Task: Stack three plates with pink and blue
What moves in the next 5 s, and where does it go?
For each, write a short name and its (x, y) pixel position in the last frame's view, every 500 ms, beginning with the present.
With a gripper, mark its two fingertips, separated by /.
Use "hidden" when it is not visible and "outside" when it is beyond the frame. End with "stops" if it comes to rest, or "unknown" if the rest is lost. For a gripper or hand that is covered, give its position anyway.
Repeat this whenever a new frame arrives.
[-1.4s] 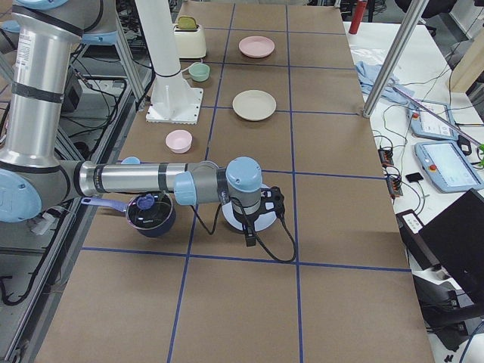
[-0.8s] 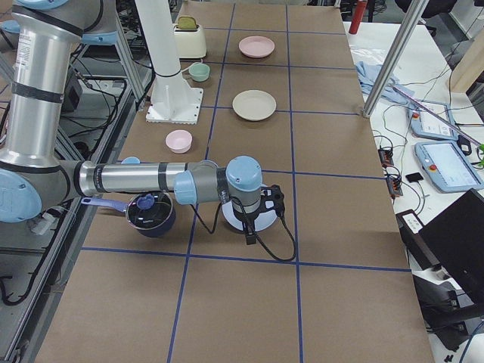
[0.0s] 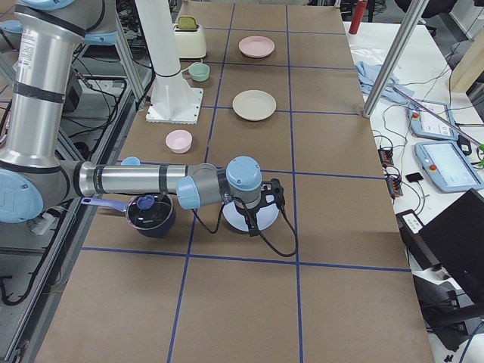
robot's left gripper: outside outside outside/(266, 4) (265, 14)/(260, 19) (263, 25)/(258, 29) (265, 32)/(260, 36) (265, 37)/(260, 41) (265, 40)/(260, 44) (264, 43)/(260, 45) stops

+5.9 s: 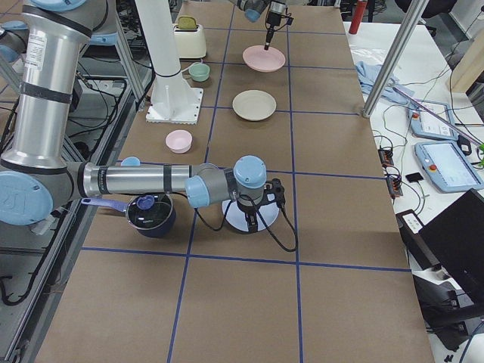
pink plate: (264, 58) (257, 76) (253, 89) (253, 91) (253, 94) (253, 98) (253, 101) stops
robot's left gripper: (265, 53)/(265, 53) (257, 71)/(257, 71) (253, 81)/(253, 81) (253, 84)/(253, 84) (255, 87)/(255, 87) (256, 90)/(256, 90) (255, 92)/(254, 93) (258, 89)/(256, 91) (268, 78)/(267, 80) (273, 68)/(271, 69) (273, 67)/(272, 68)
robot's right gripper: (246, 203)/(251, 227) (247, 203)/(252, 226) (247, 202)/(252, 226) (247, 202)/(252, 226) (247, 202)/(252, 226) (247, 202)/(252, 226) (247, 202)/(252, 226) (247, 202)/(253, 225) (248, 200)/(253, 223) (257, 197)/(259, 219) (260, 207)/(261, 229)

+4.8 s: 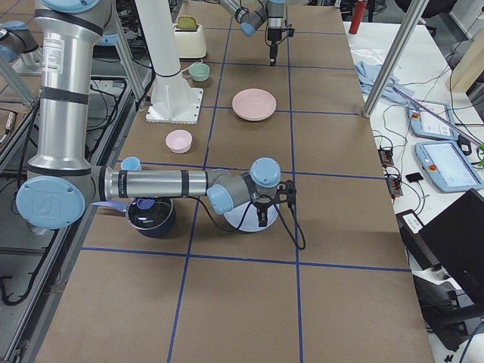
blue plate: (250, 207) (250, 207) (250, 207) (251, 207) (252, 205) (253, 203) (259, 189) (274, 156) (278, 123) (273, 106) (265, 103)
robot's right gripper: (260, 200)/(261, 222) (259, 212)/(259, 234) (255, 216)/(255, 237) (251, 221)/(251, 240) (250, 232)/(250, 235) (250, 231)/(250, 234) (256, 215)/(256, 216) (269, 183)/(269, 184) (275, 141)/(275, 142) (266, 118)/(266, 119) (257, 116)/(257, 117)

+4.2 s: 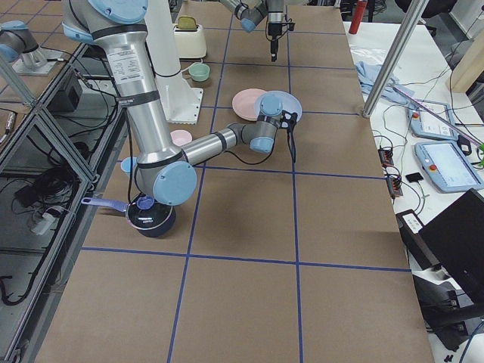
blue plate: (278, 108) (270, 105) (262, 101) (255, 99) (254, 100) stops
robot's left gripper: (274, 62)/(273, 64) (276, 60)/(275, 61) (276, 59)/(275, 61) (276, 59)/(275, 61) (276, 59)/(275, 61) (276, 60)/(275, 61) (276, 60)/(275, 61) (277, 57)/(275, 59) (281, 47)/(278, 49) (283, 29)/(279, 32) (286, 12)/(282, 16)
robot's right gripper: (272, 127)/(271, 129) (261, 116)/(261, 117) (255, 114)/(254, 115) (249, 112)/(249, 113) (248, 113)/(248, 114) (249, 113)/(249, 114) (250, 108)/(248, 117) (256, 105)/(251, 121) (260, 124)/(256, 142) (259, 159)/(259, 179) (254, 187)/(255, 209)

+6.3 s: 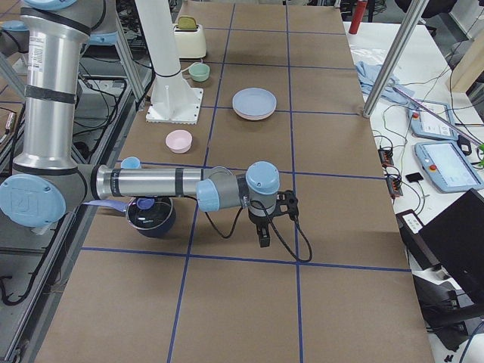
robot's left gripper: (287, 4)/(283, 8) (289, 2)/(285, 6) outside/(286, 2) outside/(284, 2) outside/(286, 1) outside/(284, 1) outside/(281, 2) outside/(281, 1) stops

